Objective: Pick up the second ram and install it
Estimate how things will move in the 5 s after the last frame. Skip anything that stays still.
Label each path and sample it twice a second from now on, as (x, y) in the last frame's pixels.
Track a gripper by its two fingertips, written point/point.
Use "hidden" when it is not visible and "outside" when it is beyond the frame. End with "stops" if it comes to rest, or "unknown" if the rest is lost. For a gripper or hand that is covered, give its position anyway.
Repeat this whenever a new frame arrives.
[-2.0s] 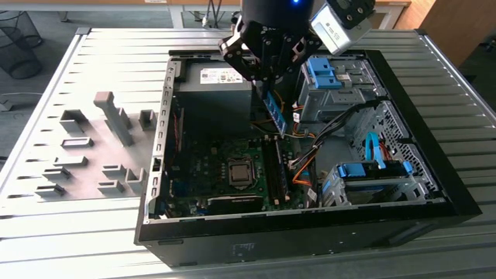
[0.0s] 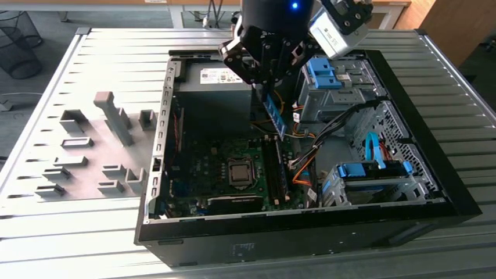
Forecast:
blue RAM stick: (272, 112) (271, 114) (271, 116) (270, 118) (270, 120) (271, 122) (273, 123) (276, 125) stops
gripper: (264, 102)/(262, 102) (264, 102)/(262, 103) (264, 103)/(262, 103) (264, 105)/(262, 106) (264, 109)/(262, 109) (264, 111)/(262, 111) (268, 113)/(266, 113) (273, 115)/(271, 115) stops

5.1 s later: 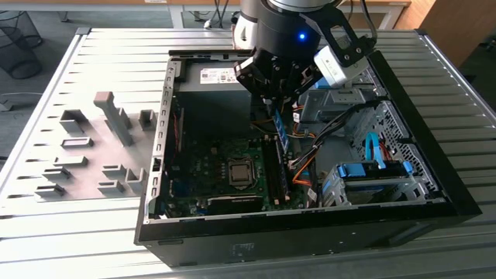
blue RAM stick: (279, 127) (279, 129) (279, 131) (278, 132) (278, 134) (278, 136) (277, 138) (277, 139) (276, 143) (276, 146) (276, 149)
gripper: (274, 115)/(271, 115) (274, 115)/(271, 115) (276, 117)/(274, 117) (276, 120)/(274, 120) (275, 124)/(273, 124) (274, 127)/(272, 127) (274, 127)/(272, 127) (274, 129)/(272, 129) (273, 132)/(271, 132) (273, 135)/(271, 135) (272, 137)/(270, 137)

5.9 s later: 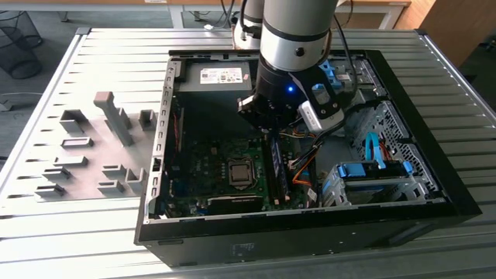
gripper: (271, 141)/(269, 141) (271, 141)/(269, 141) (271, 141)/(269, 141) (271, 143)/(269, 143) (270, 144)/(268, 144) (270, 144)/(268, 144) (270, 144)/(268, 144) (271, 144)/(269, 144) (270, 146)/(268, 146) (270, 149)/(268, 150) (271, 153)/(269, 153)

